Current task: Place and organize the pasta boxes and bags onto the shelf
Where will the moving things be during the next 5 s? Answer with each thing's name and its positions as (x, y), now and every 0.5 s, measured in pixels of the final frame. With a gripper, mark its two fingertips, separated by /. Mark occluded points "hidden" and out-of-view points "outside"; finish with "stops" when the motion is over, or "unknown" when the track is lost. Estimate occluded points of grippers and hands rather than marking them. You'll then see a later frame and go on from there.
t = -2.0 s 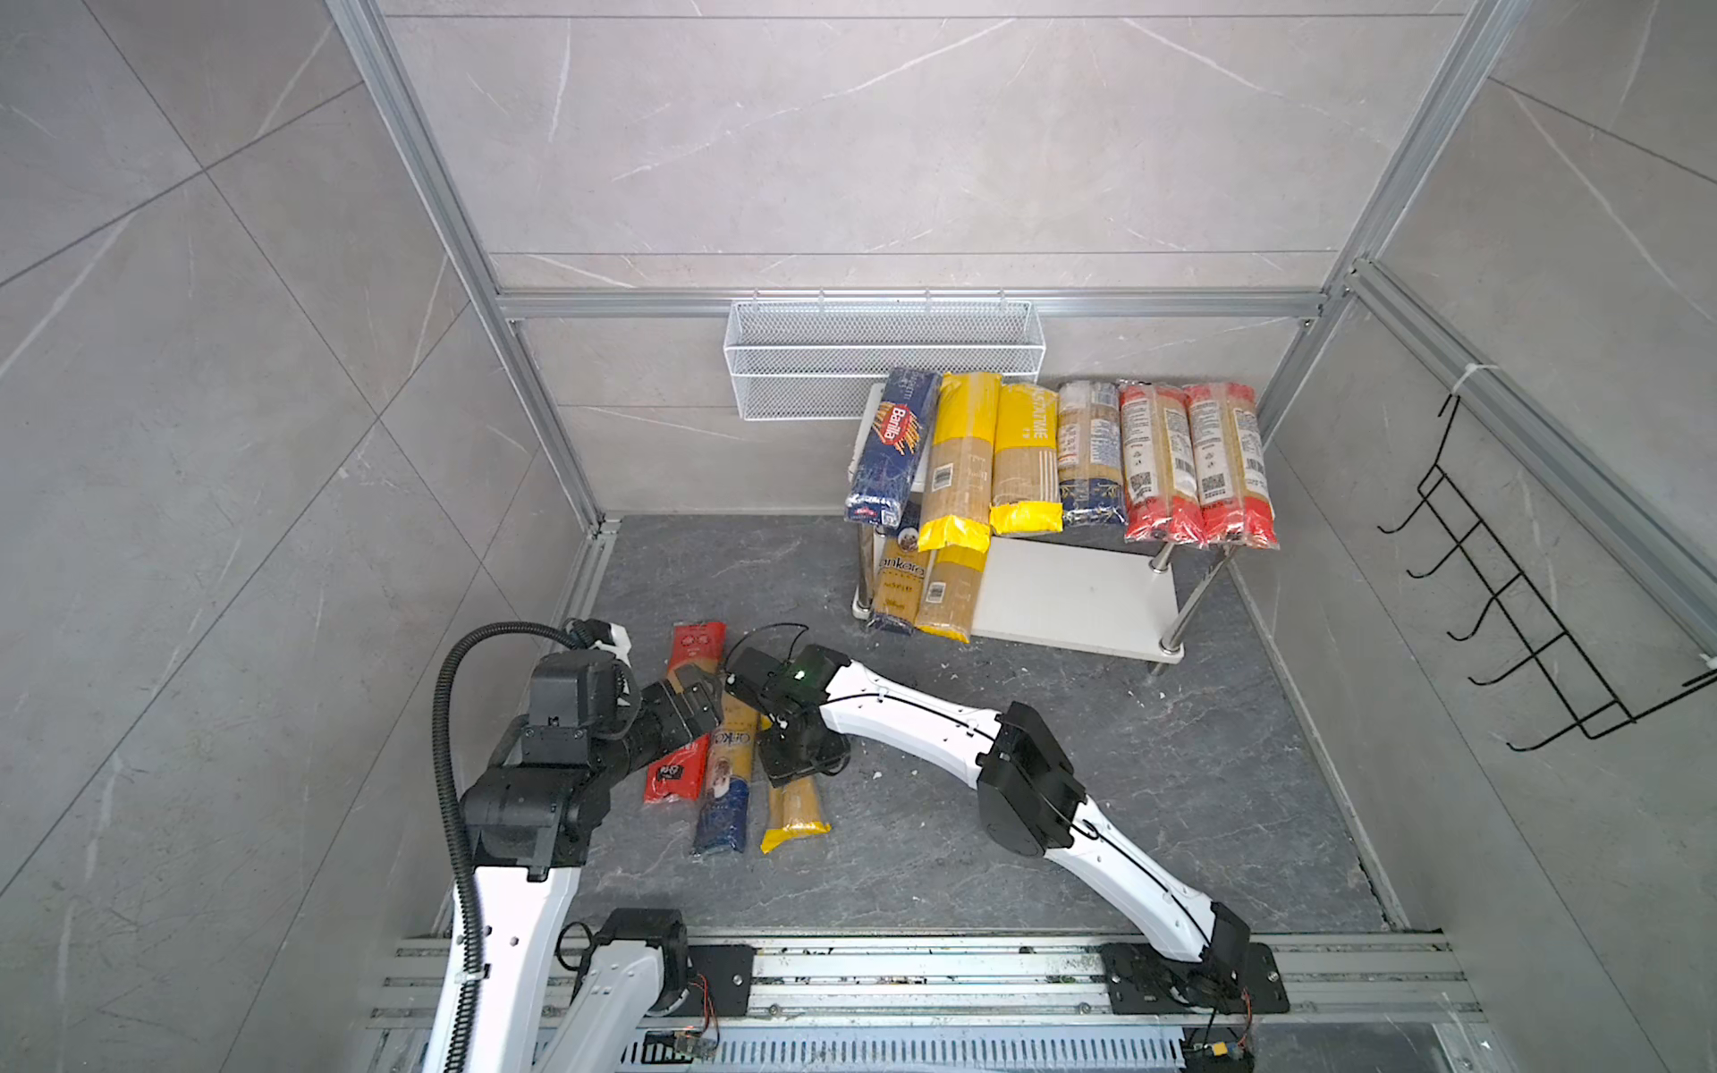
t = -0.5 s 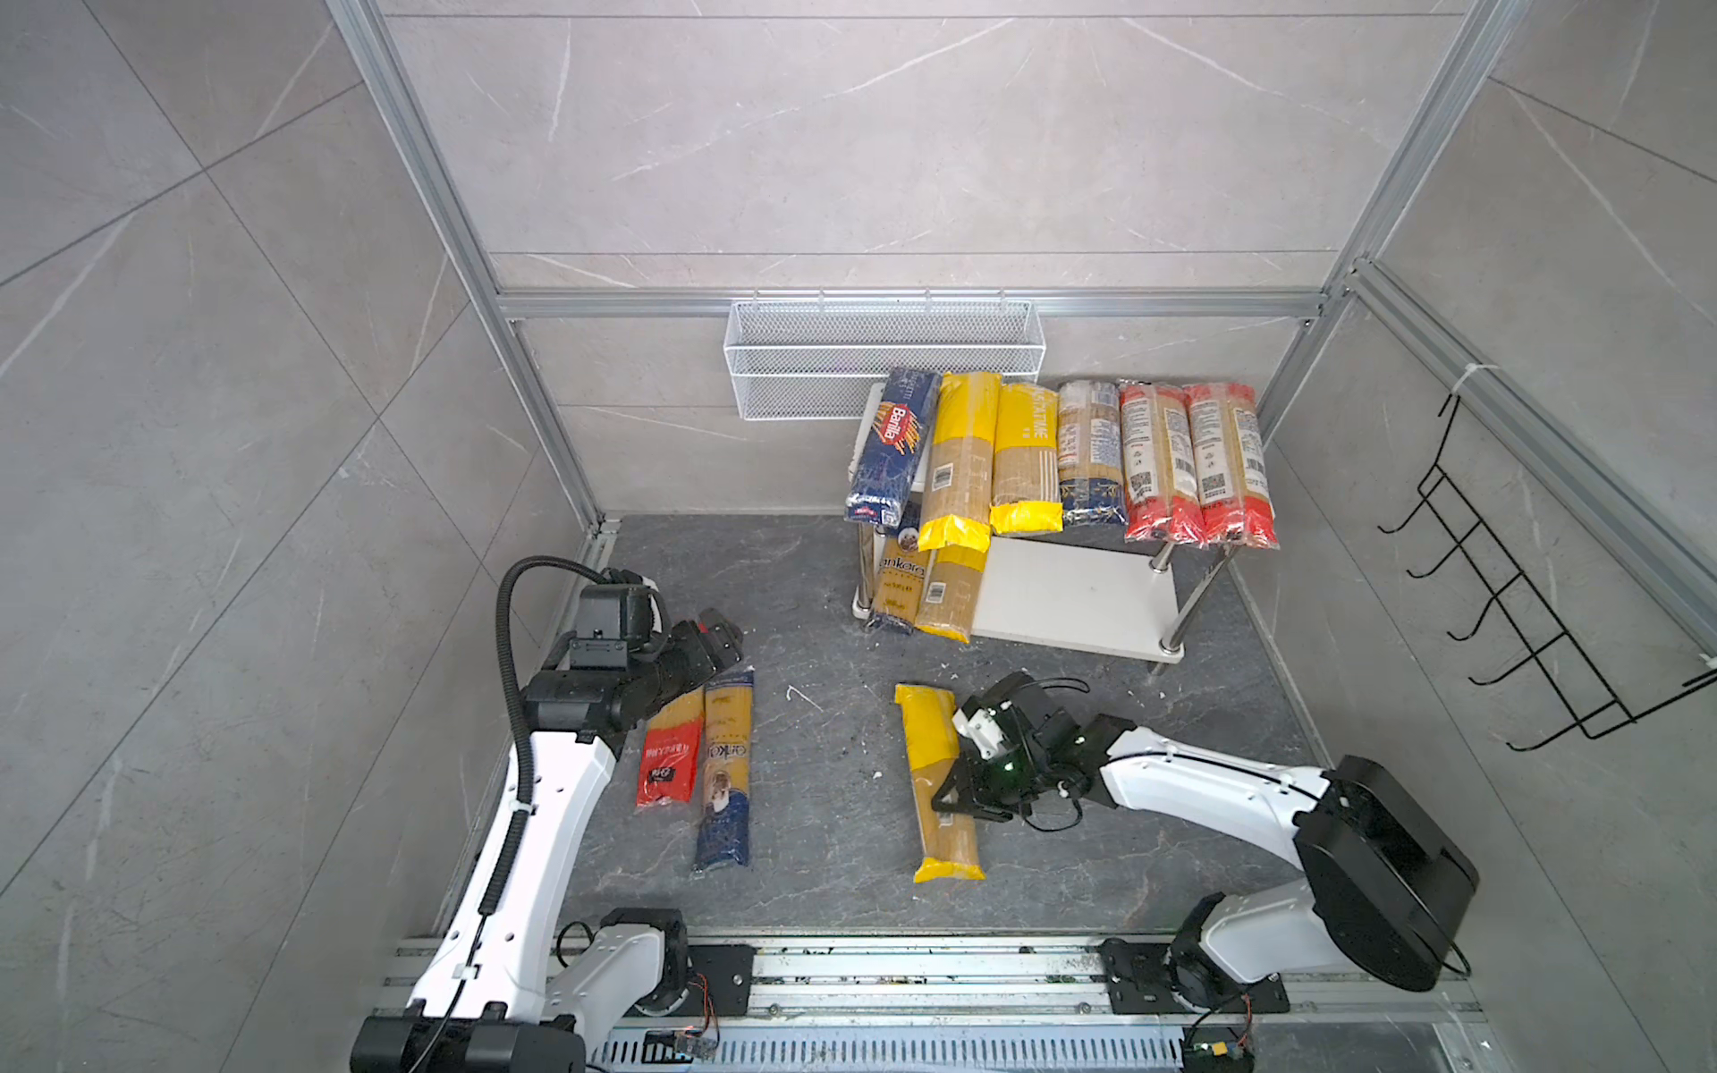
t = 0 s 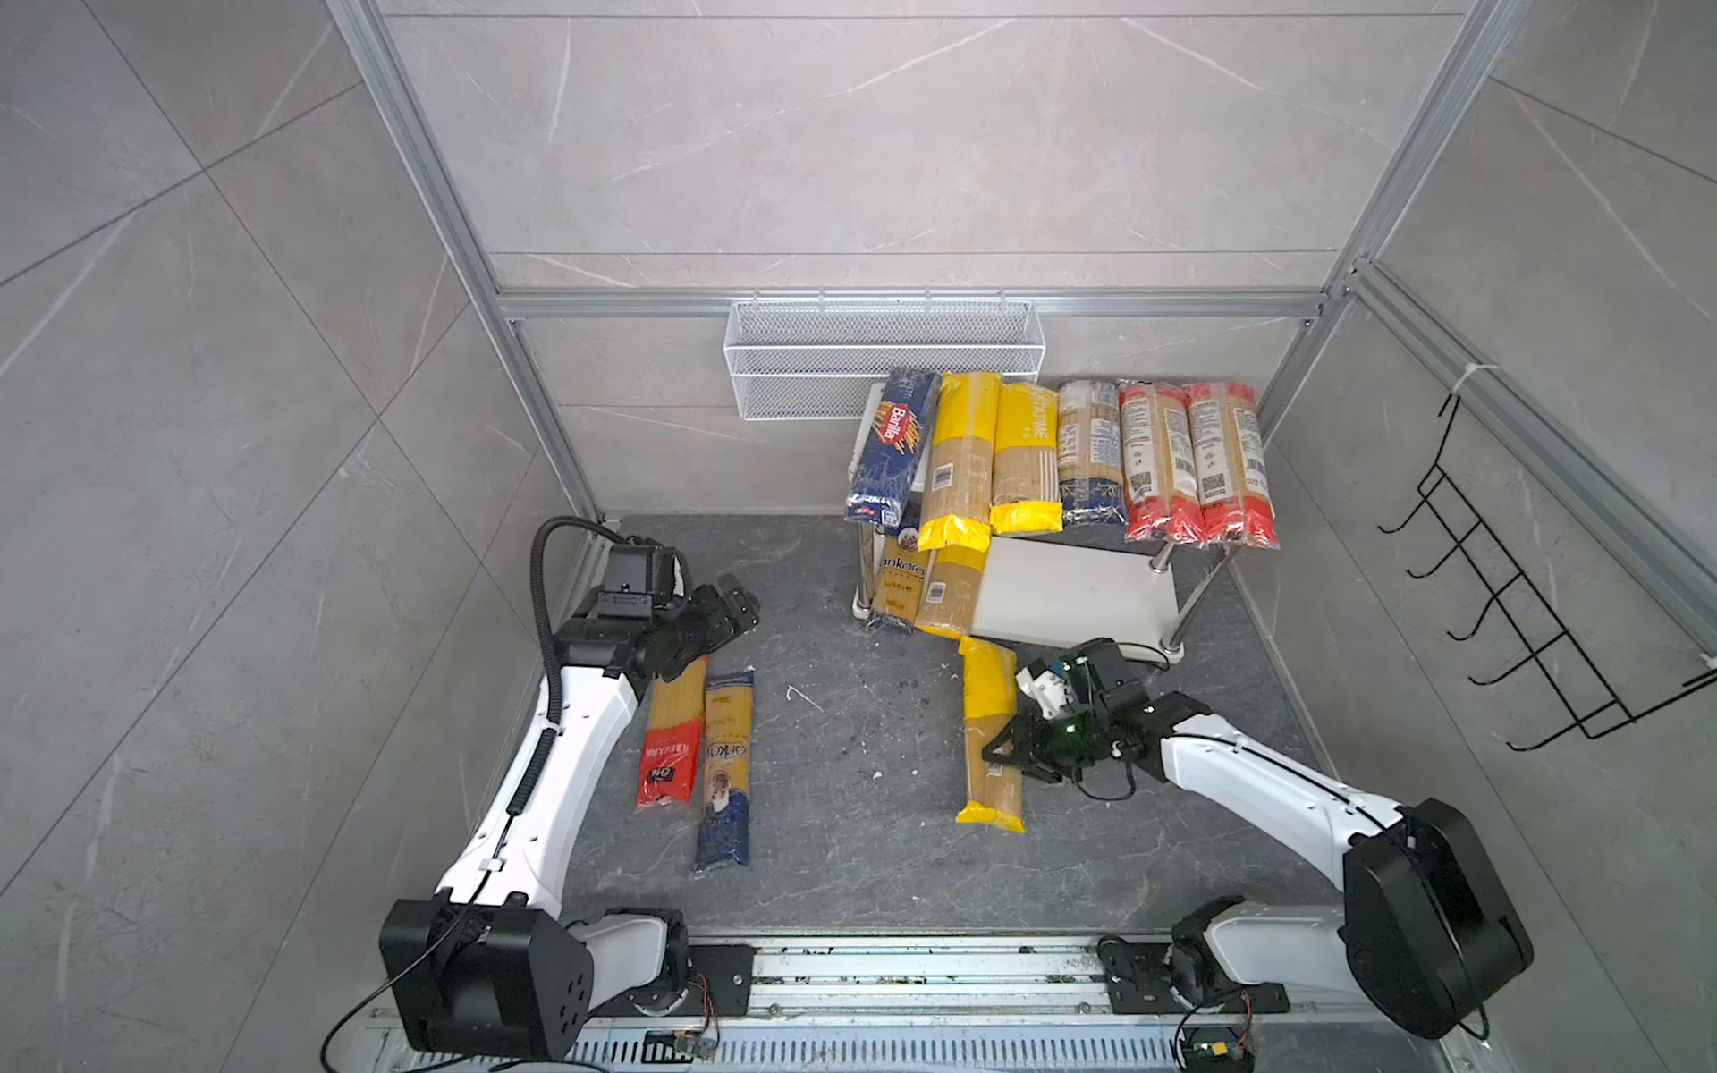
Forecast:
yellow spaghetti bag: (990, 732) (1021, 648) (1026, 592) (1012, 575) stops
left gripper: (757, 612)/(732, 579) (768, 573)/(744, 543) (773, 534)/(751, 500) (765, 527)/(742, 492) (747, 543)/(723, 510) (741, 572)/(714, 539) (725, 634)/(700, 600) (698, 614)/(673, 581) (678, 584)/(654, 552) stops
right gripper: (985, 756)/(998, 732) (1013, 668)/(1027, 648) (1016, 611)/(1029, 595) (998, 592)/(1013, 574) (992, 592)/(1008, 566) (996, 627)/(1016, 599) (917, 719)/(927, 688) (807, 758)/(807, 722) (711, 800)/(694, 764) (710, 811)/(728, 786) (734, 800)/(770, 782)

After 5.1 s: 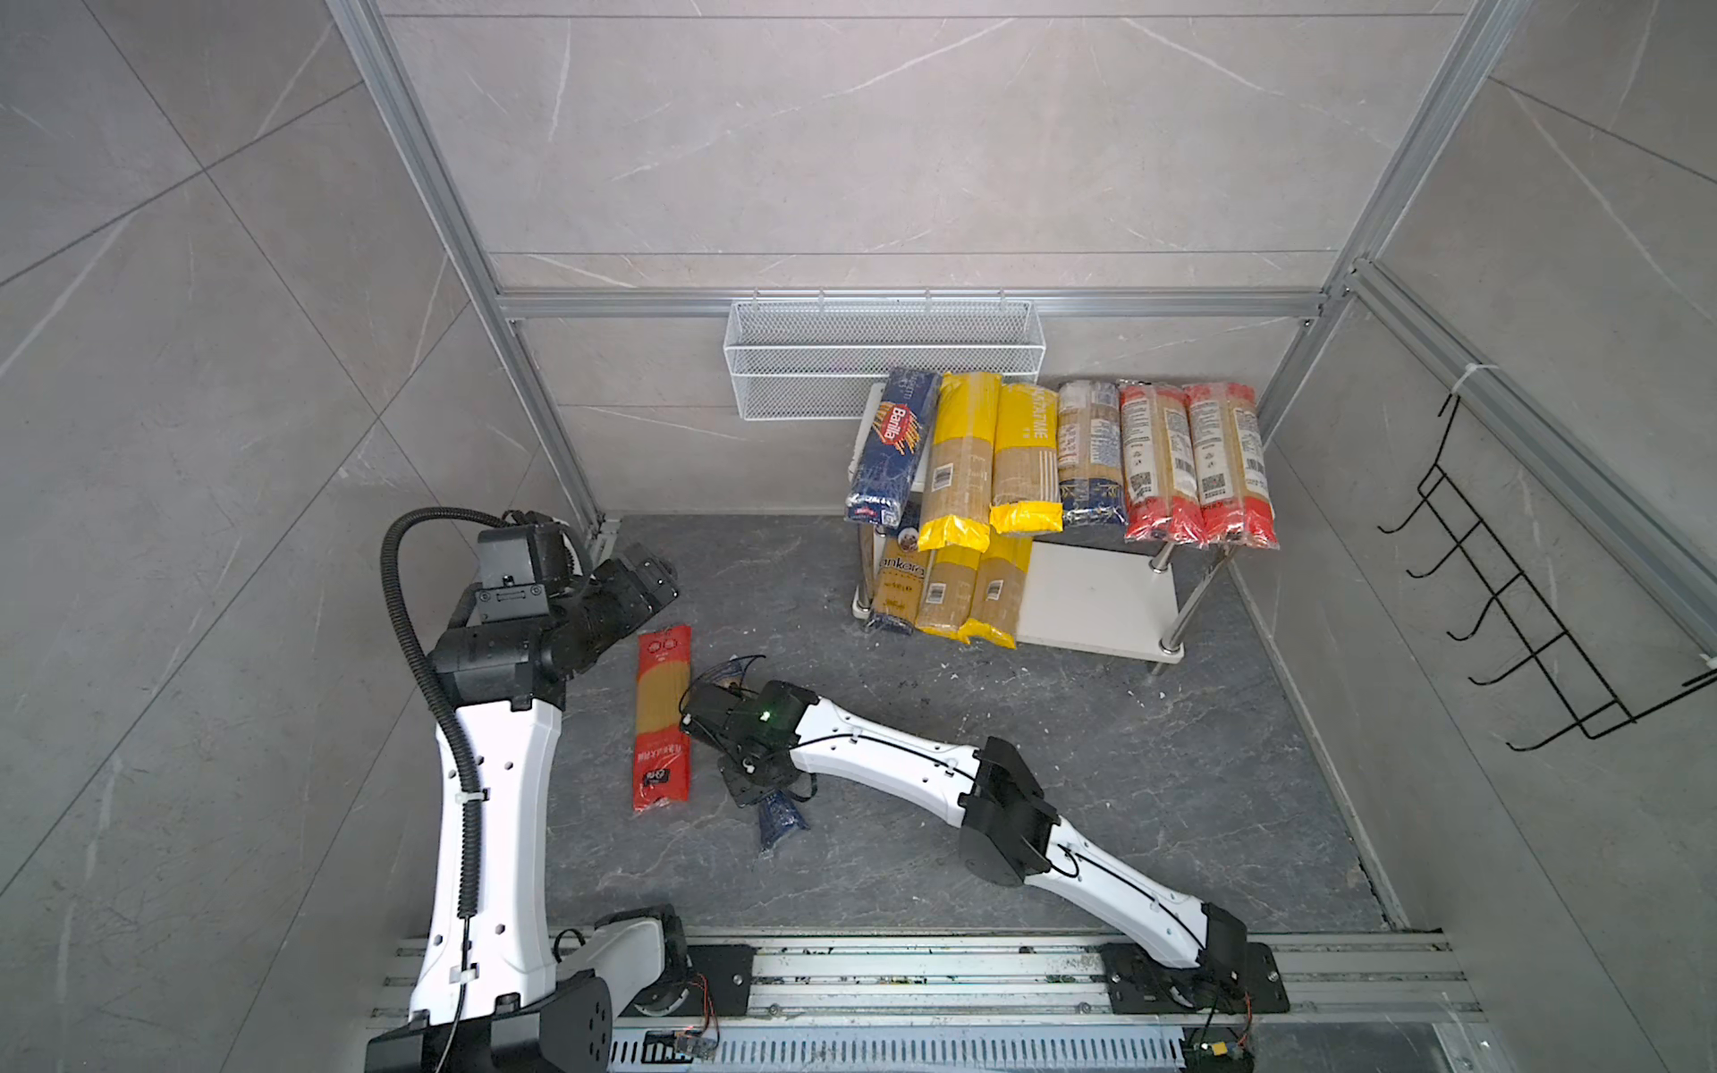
blue spaghetti bag: (748, 756) (864, 797) (962, 751) (1049, 688) (1062, 632) (1053, 602) (1046, 574) stops
left gripper: (676, 590)/(652, 558) (684, 596)/(660, 563) (707, 583)/(678, 551) (816, 592)/(794, 557) (836, 613)/(817, 580) (841, 593)/(821, 564) (834, 578)/(817, 551) (820, 601)/(802, 569) (793, 643)/(777, 611) (698, 689)/(674, 657) (682, 692)/(660, 662)
right gripper: (738, 797)/(775, 781) (864, 826)/(891, 805) (954, 776)/(974, 755) (1033, 713)/(1049, 691) (1046, 651)/(1059, 629) (1035, 621)/(1051, 603) (1030, 592)/(1047, 576) (1027, 590)/(1047, 568) (1021, 628)/(1036, 600) (961, 695)/(974, 665) (945, 693)/(963, 663)

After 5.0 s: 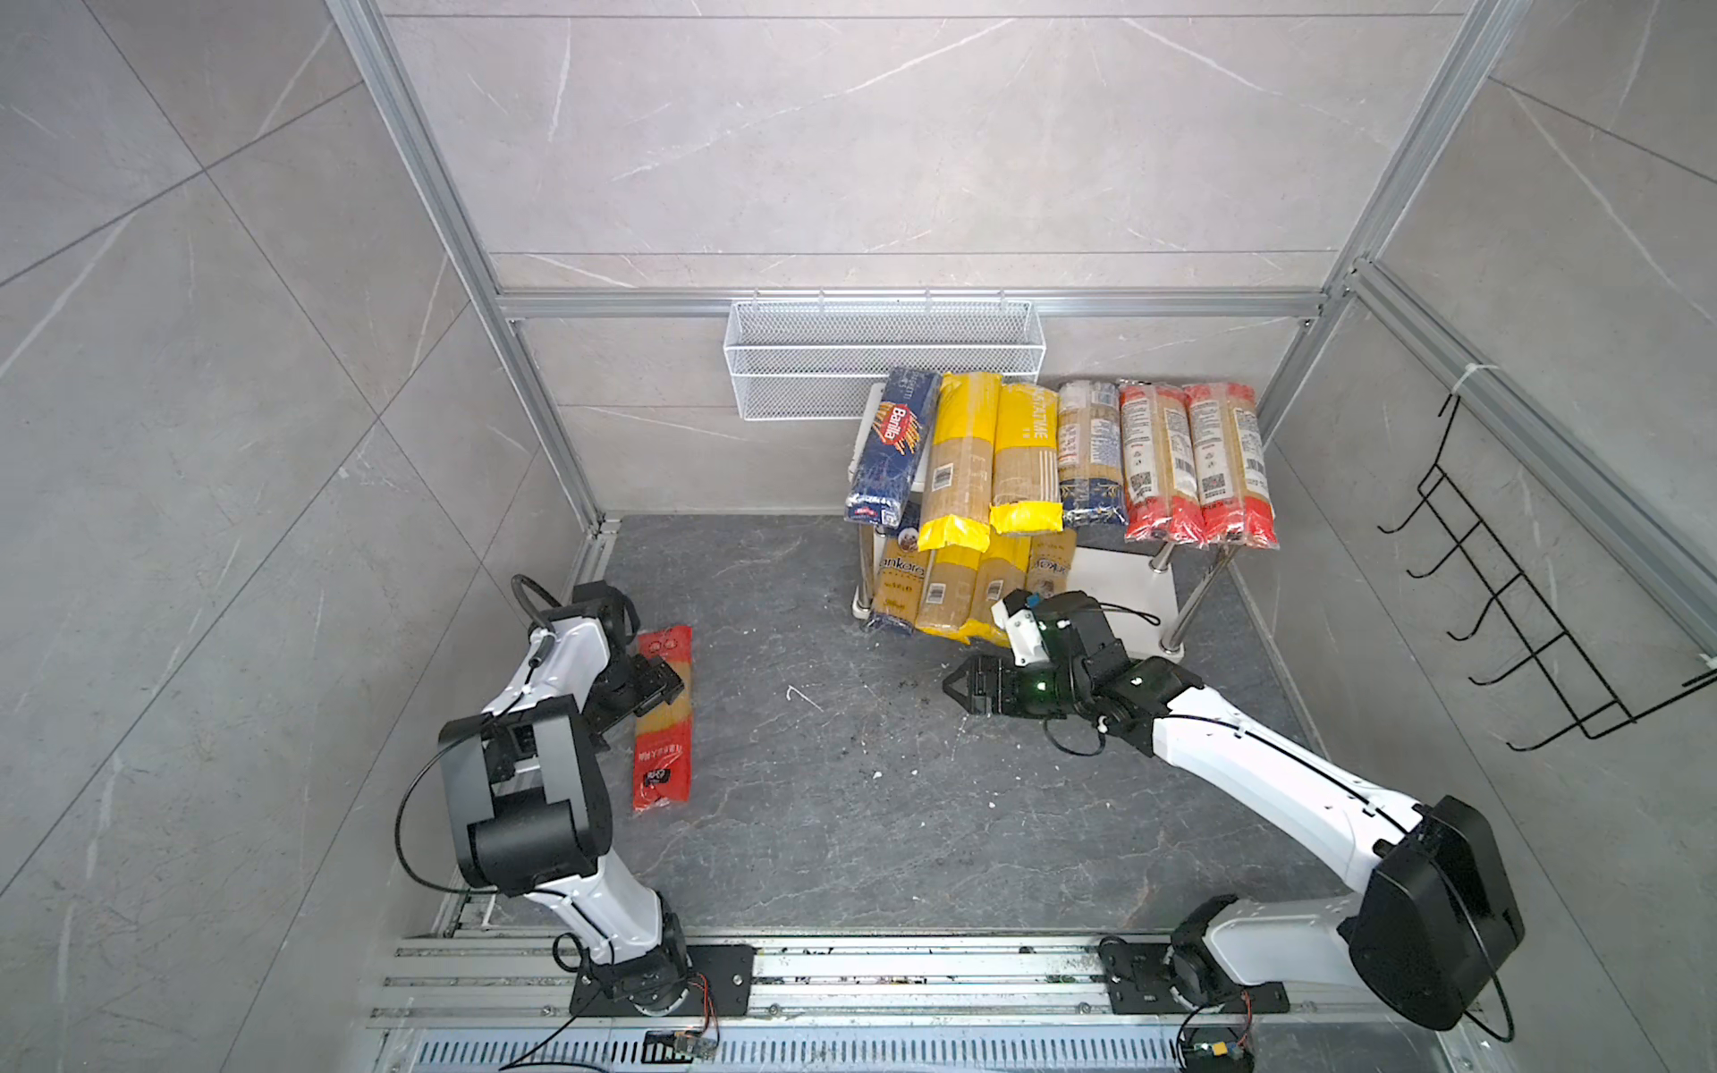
red spaghetti bag: (663, 716) (665, 716) (717, 721) (768, 725) (789, 727) (789, 727) (789, 727) (789, 727) (816, 736) (924, 765) (1021, 728)
left gripper: (681, 692)/(660, 663) (706, 681)/(647, 714) (759, 700)/(692, 730) (813, 719)/(738, 747) (810, 701)/(732, 740) (731, 703)/(694, 681) (714, 716)/(687, 679) (716, 715)/(690, 678) (717, 699)/(690, 662) (720, 676)/(693, 639) (727, 634)/(698, 600)
right gripper: (944, 692)/(963, 663) (958, 697)/(974, 668) (959, 700)/(975, 669) (960, 702)/(976, 670) (938, 703)/(952, 669) (834, 739)/(835, 702) (762, 747)/(757, 708) (769, 759)/(803, 737) (806, 758)/(836, 741) (917, 778)/(936, 757) (1011, 740)/(1028, 718)

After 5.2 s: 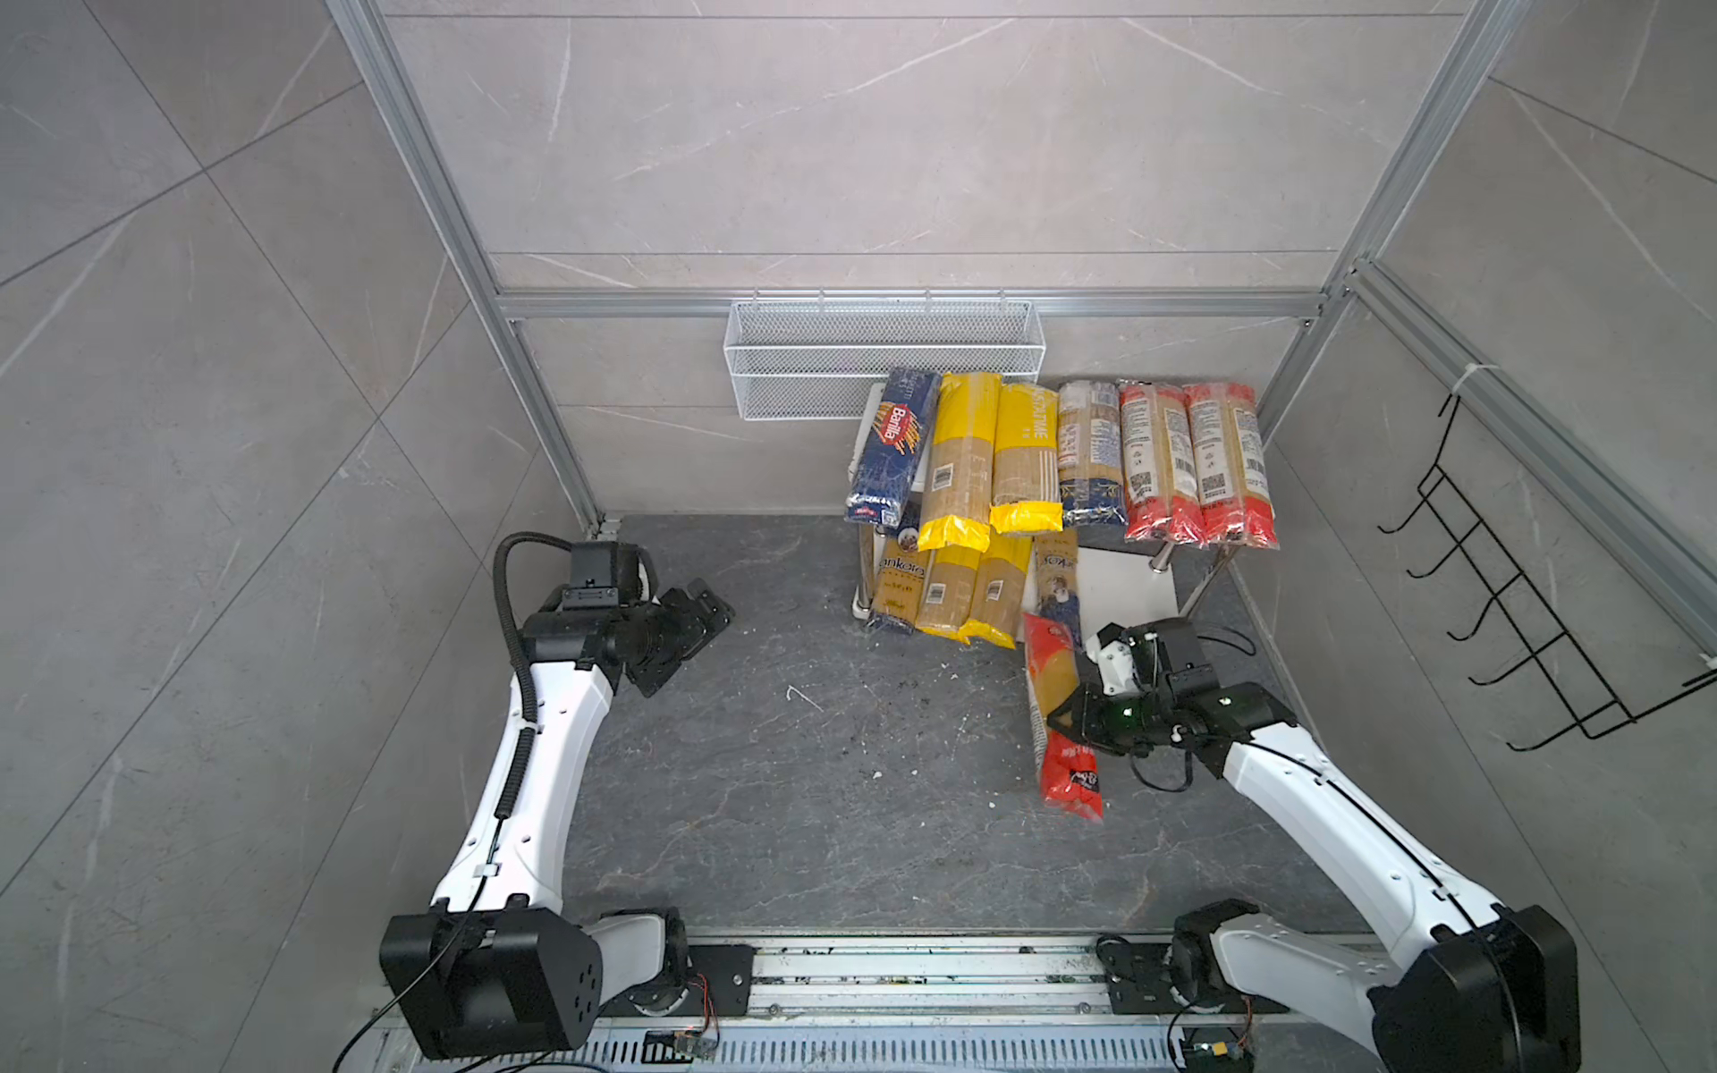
red spaghetti bag: (1060, 714) (1094, 683) (1124, 665) (1133, 644) (1127, 622) (1122, 600) stops
left gripper: (730, 617)/(700, 585) (731, 592)/(698, 560) (732, 582)/(701, 549) (731, 574)/(703, 541) (726, 562)/(699, 530) (717, 548)/(690, 515) (709, 542)/(682, 508) (713, 558)/(686, 526) (716, 585)/(690, 553) (713, 631)/(690, 596) (701, 666)/(690, 629)
right gripper: (1049, 724)/(1065, 703) (1080, 693)/(1097, 673) (1107, 680)/(1133, 666) (1111, 664)/(1149, 659) (1104, 637)/(1143, 635) (1094, 610)/(1138, 610) (1088, 605)/(1139, 605) (1084, 613)/(1135, 613) (1080, 646)/(1127, 640) (1073, 679)/(1104, 663) (1108, 708)/(1124, 678)

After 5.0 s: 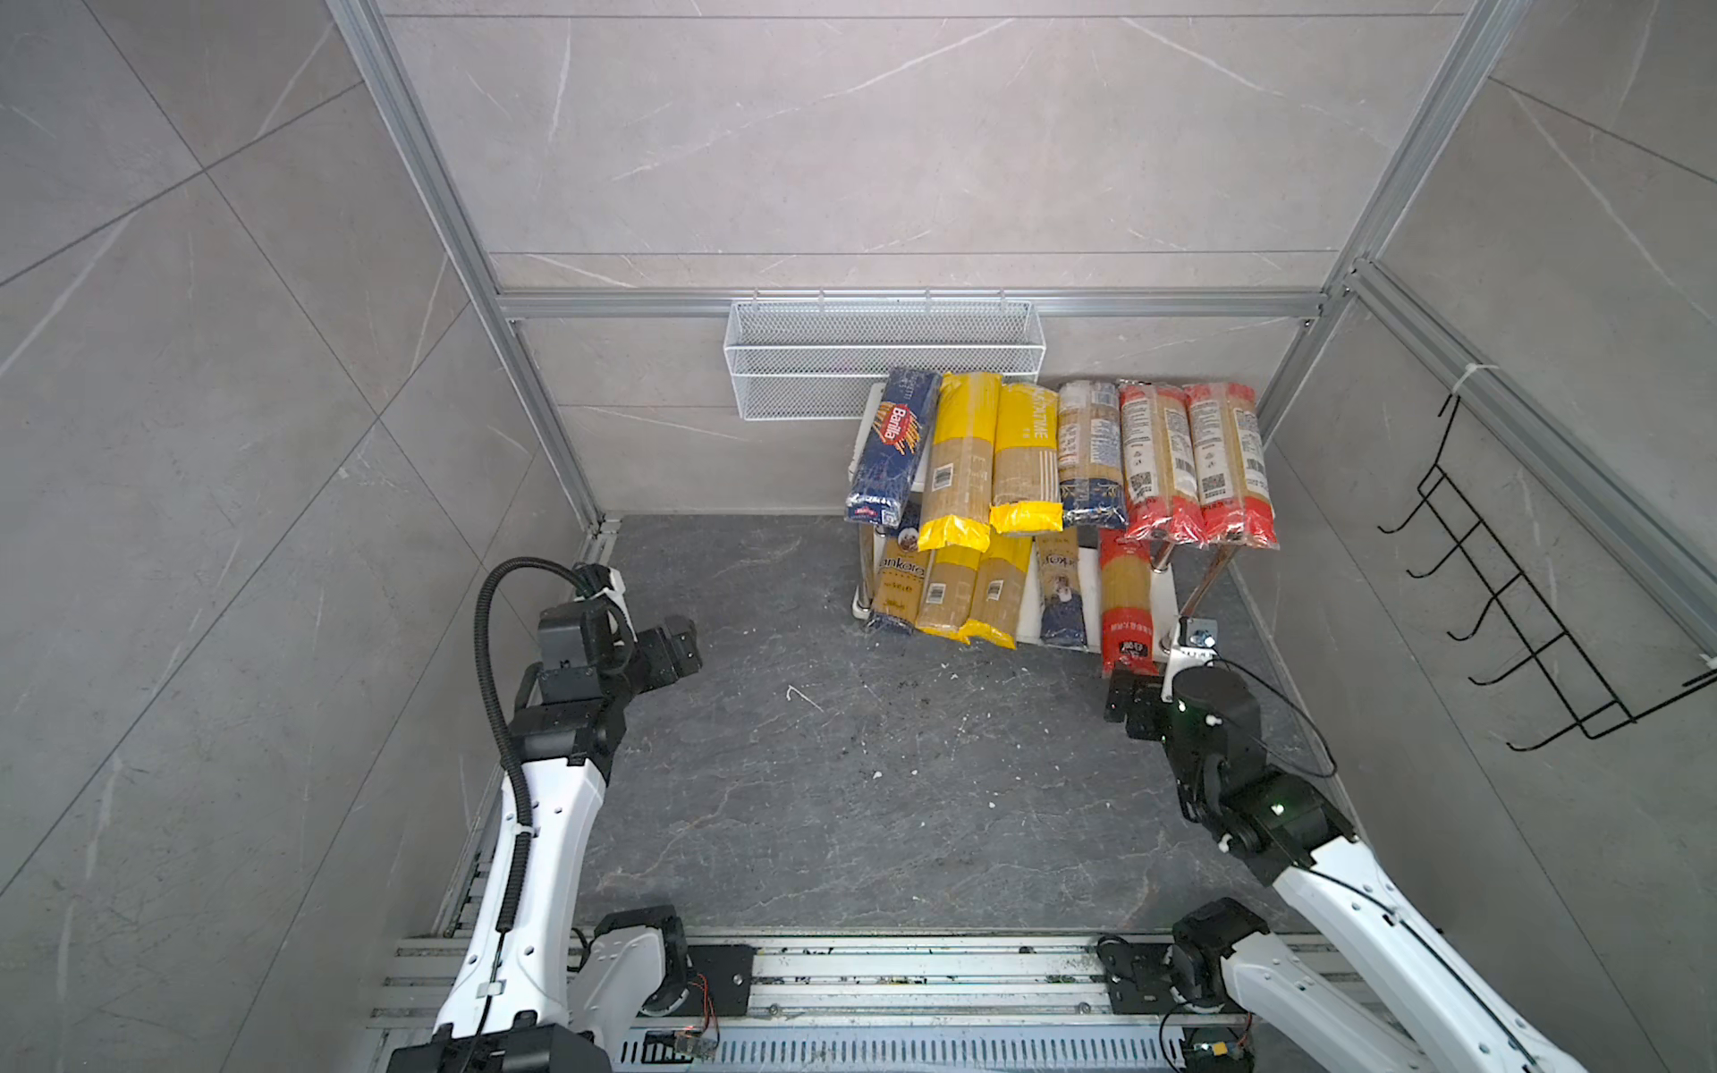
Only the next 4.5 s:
left gripper: (700, 660)/(690, 622) (710, 722)/(699, 686) (715, 720)/(705, 683) stops
right gripper: (1108, 708)/(1124, 679) (1104, 707)/(1120, 678) (1097, 707)/(1113, 679) (1092, 698)/(1108, 672) (1097, 686)/(1112, 658) (1108, 671)/(1121, 641) (1099, 679)/(1114, 650) (1090, 689)/(1106, 659) stops

